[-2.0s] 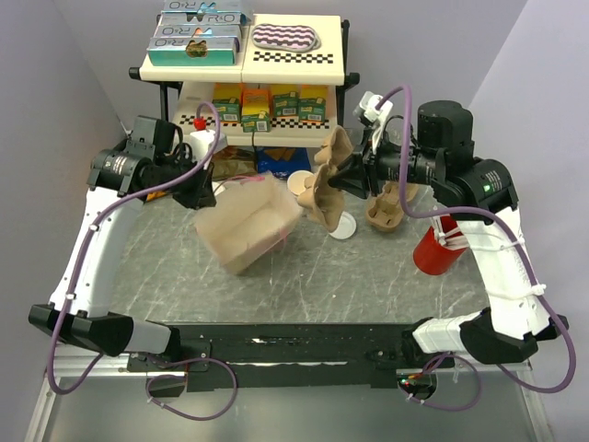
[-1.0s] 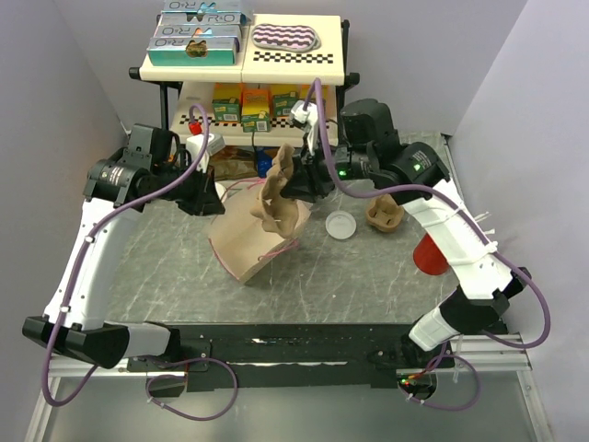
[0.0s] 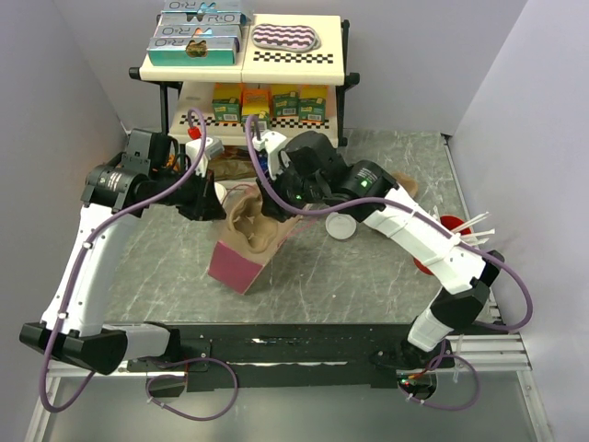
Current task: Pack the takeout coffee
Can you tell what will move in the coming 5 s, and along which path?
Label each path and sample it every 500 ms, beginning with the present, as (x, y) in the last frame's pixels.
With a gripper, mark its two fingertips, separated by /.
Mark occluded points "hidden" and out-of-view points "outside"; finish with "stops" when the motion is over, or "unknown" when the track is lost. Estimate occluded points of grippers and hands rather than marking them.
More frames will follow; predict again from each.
paper bag with pink handles: (256, 240) (258, 249) (251, 249) (254, 252) (255, 251) (265, 253) (271, 260) (277, 262) stops
brown pulp cup carrier: (257, 216) (259, 232) (257, 245) (256, 250) (265, 247) (264, 250) (278, 261) (282, 267) stops
robot's left gripper: (226, 215)/(226, 215) (226, 221)/(226, 221) (226, 223)/(226, 223) (226, 226)/(226, 226) (225, 229)/(225, 229) (233, 236)/(234, 236) (239, 245)/(239, 245) (244, 243)/(244, 243) (245, 252)/(245, 252) stops
robot's right gripper: (263, 211)/(270, 204) (265, 219)/(271, 210) (260, 235)/(266, 226) (256, 243)/(261, 234) (268, 242)/(273, 233) (270, 244)/(276, 236) (282, 261)/(288, 253) (281, 265)/(286, 256) (280, 270)/(286, 261) (274, 279)/(279, 271) (274, 289)/(284, 271)

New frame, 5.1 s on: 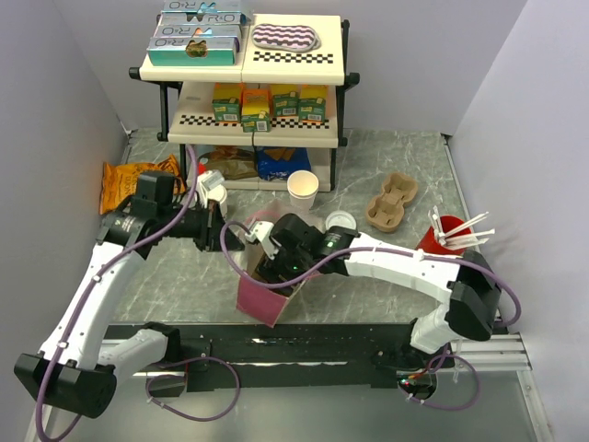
paper bag with pink handles: (278, 264) (290, 259) (299, 251) (285, 239) (270, 247) (273, 262) (266, 259) (257, 248) (252, 234) stops
brown pulp cup carrier: (282, 265) (299, 259) (306, 252) (288, 244) (273, 254) (269, 256) hidden (260, 259) hidden hidden hidden
robot's left gripper: (244, 246)/(244, 246) (240, 225)/(240, 225) (250, 213)/(251, 213) (256, 207)/(256, 207) (241, 214)/(241, 214) (253, 262)/(253, 262) (248, 250)/(248, 250) (232, 230)/(232, 230) (215, 181)/(239, 208) (169, 158)/(204, 170) (166, 173)/(200, 181)
robot's right gripper: (274, 290)/(286, 268) (268, 274)/(281, 243) (267, 250)/(283, 216) (249, 214)/(276, 192) (274, 201)/(297, 173) (299, 215)/(321, 185) (311, 205)/(336, 177) (315, 196)/(336, 167) (312, 200)/(332, 171) (295, 188)/(307, 159) (267, 180)/(267, 154)

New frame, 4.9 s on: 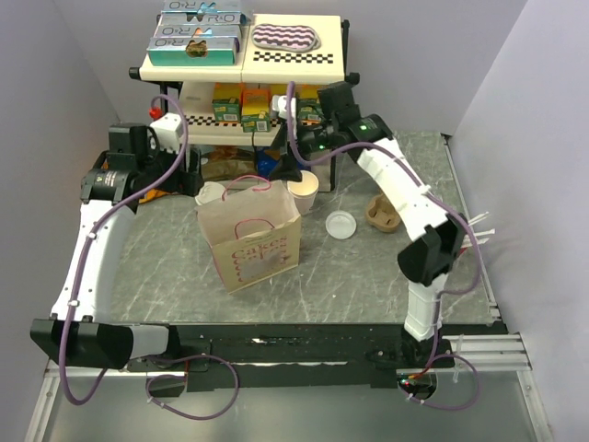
paper bag with pink handles: (250, 237) (250, 237) (249, 236) (255, 232) (286, 255) (291, 260) stops
white lidded coffee cup: (213, 202) (213, 202) (213, 202) (213, 202) (213, 202) (213, 202) (213, 202) (213, 202) (212, 202) (206, 210) (201, 210)
robot's left gripper: (169, 174)/(203, 182) (166, 172)/(199, 178) (170, 172)/(202, 178) (174, 176)/(205, 185) (190, 187)/(218, 196) (201, 183)/(230, 191) (196, 181)/(226, 188) (197, 189)/(226, 196) (198, 190)/(225, 196) (198, 195)/(218, 200) (192, 198)/(212, 205)
robot's right gripper: (268, 177)/(270, 150) (262, 195)/(260, 170) (259, 192)/(259, 182) (269, 193)/(269, 193) (305, 224)/(305, 224) (311, 227)/(311, 227) stops

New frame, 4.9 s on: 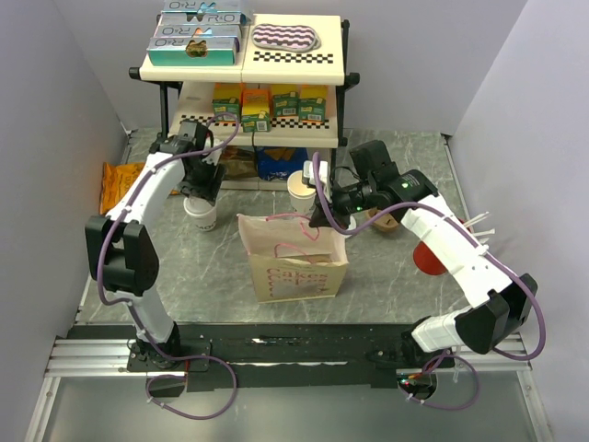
paper bag with pink handles: (293, 259) (290, 259) (297, 264) (287, 251) (288, 252) (286, 256) (281, 257) (281, 257) (281, 257) (281, 259) (281, 268)
brown pulp cup carrier: (295, 273) (295, 274) (300, 277) (295, 252) (296, 254) (292, 264) (290, 267) (291, 266) (291, 264) (292, 265) (286, 269)
white lidded coffee cup: (202, 211) (198, 208) (207, 182) (229, 196) (260, 223) (282, 238) (284, 244) (282, 246) (281, 251) (275, 257) hidden
robot's left gripper: (193, 197)/(213, 204) (189, 196)/(209, 205) (183, 173)/(204, 192) (196, 177)/(210, 208) (241, 204)/(246, 233) (267, 220)/(268, 250) (280, 236)/(277, 266) (277, 237)/(271, 266) (274, 241)/(267, 271) (279, 242)/(273, 269) (272, 250)/(271, 276)
robot's right gripper: (310, 224)/(310, 224) (315, 222)/(315, 222) (317, 236)/(317, 236) (313, 216)/(313, 216) (311, 218)/(311, 218) (305, 222)/(305, 222) (309, 233)/(309, 233) (309, 231)/(309, 231) (308, 225)/(308, 225) (307, 231)/(307, 231) (306, 251)/(306, 251)

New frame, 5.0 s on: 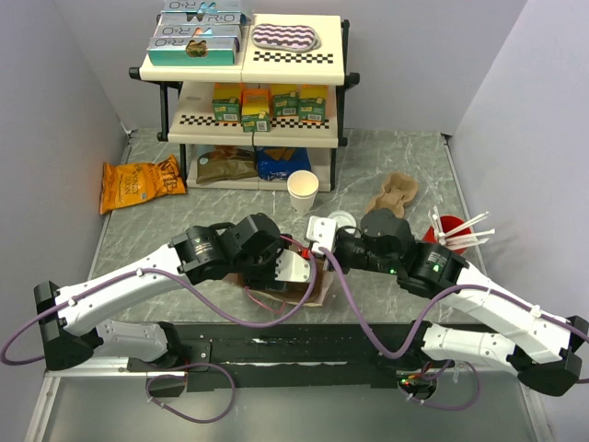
paper bag with pink handles: (281, 269) (280, 263) (275, 259) (271, 256) (269, 261) (269, 266) (271, 267) (273, 267) (276, 259) (279, 250) (277, 250)
brown pulp cup carrier: (286, 270) (284, 259) (280, 254) (277, 252) (274, 258) (274, 262) (276, 264) (278, 265) (281, 262) stops
robot's left gripper: (273, 249)/(271, 276) (265, 251)/(261, 278) (264, 241)/(260, 266) (260, 237)/(254, 261) (255, 237)/(250, 262) (252, 246)/(246, 270) (256, 249)/(250, 273) (260, 242)/(255, 268) (267, 231)/(265, 269) (260, 212)/(267, 250) (248, 197)/(266, 232)
robot's right gripper: (306, 250)/(306, 250) (304, 234)/(304, 234) (300, 239)/(300, 239) (299, 242)/(299, 242) (297, 244)/(297, 244) (296, 247)/(296, 247) (295, 252)/(295, 252) (300, 247)/(300, 247) (303, 226)/(303, 226) stops

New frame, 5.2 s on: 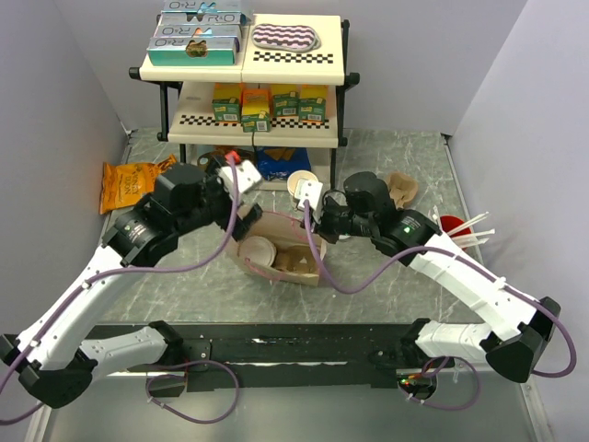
paper bag with pink handles: (276, 250) (271, 257) (276, 263) (278, 273) (274, 269) (271, 263) (276, 255) (277, 249) (279, 250) (277, 248) (276, 237)
brown pulp cup carrier: (281, 259) (281, 258) (285, 263) (286, 264) (283, 267) (280, 269) (283, 267) (283, 268) (283, 270) hidden (281, 246)
white lidded coffee cup: (259, 253) (256, 259) (259, 268) (259, 272) (255, 271) (253, 268) (256, 258) (259, 252) (260, 251) hidden hidden
robot's left gripper: (237, 183)/(261, 215) (222, 171)/(251, 196) (225, 170)/(254, 194) (232, 178)/(258, 204) (239, 180)/(263, 205) (231, 179)/(257, 201) (231, 197)/(253, 223) (231, 215)/(240, 253) (260, 224)/(263, 257) (270, 247)/(270, 247) (268, 227)/(268, 227)
robot's right gripper: (300, 225)/(300, 225) (297, 230)/(297, 230) (298, 234)/(298, 234) (301, 240)/(301, 240) (297, 242)/(297, 242) (296, 235)/(296, 235) (299, 230)/(299, 230) (301, 222)/(301, 222) (302, 223)/(302, 223) (301, 210)/(301, 210) (297, 190)/(297, 190)

